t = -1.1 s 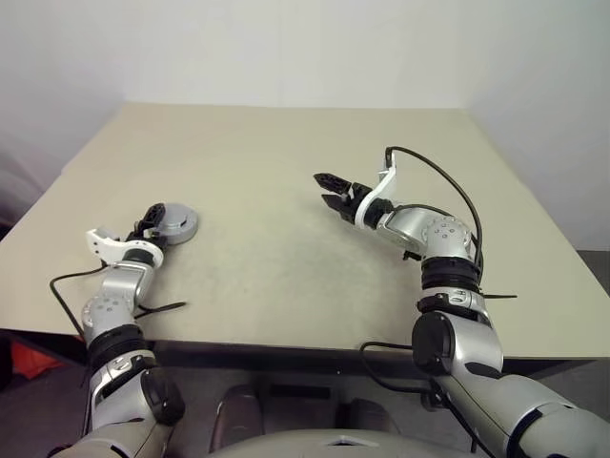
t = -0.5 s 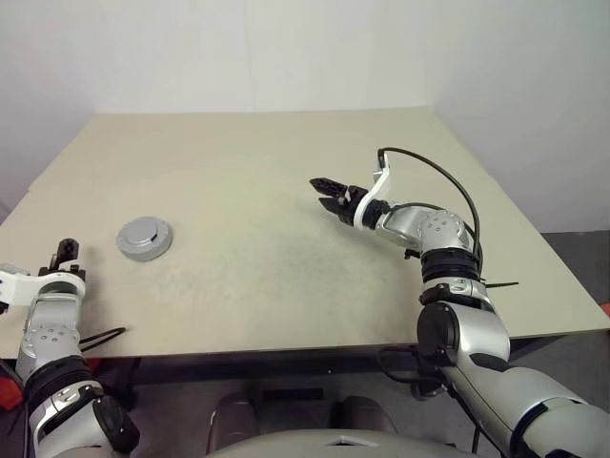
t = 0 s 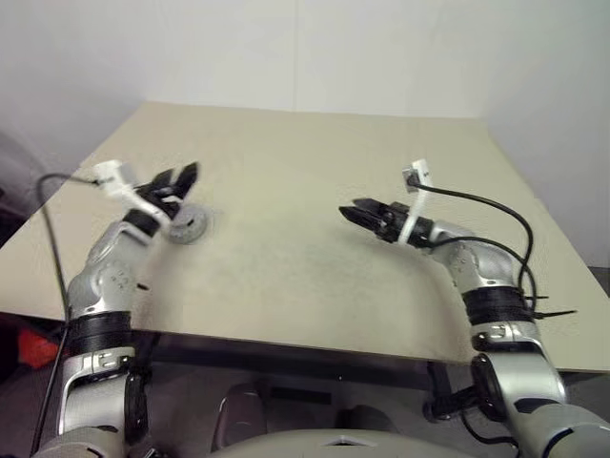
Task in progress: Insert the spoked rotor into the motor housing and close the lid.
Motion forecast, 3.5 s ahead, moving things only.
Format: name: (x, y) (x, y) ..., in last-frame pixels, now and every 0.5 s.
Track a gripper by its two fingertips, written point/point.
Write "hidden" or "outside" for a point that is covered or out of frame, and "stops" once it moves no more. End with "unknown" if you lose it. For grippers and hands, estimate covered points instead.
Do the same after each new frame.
left gripper: (197, 162)/(174, 169) (288, 219)/(267, 205) (295, 229)/(274, 213) (303, 223)/(280, 208) (297, 219)/(274, 205) stops
right gripper: (338, 208)/(352, 200) (376, 237)/(387, 221) (376, 239)/(390, 221) (371, 228)/(386, 211) (370, 226)/(387, 210) (373, 225)/(390, 208) (374, 219)/(392, 203) (370, 221)/(386, 205)

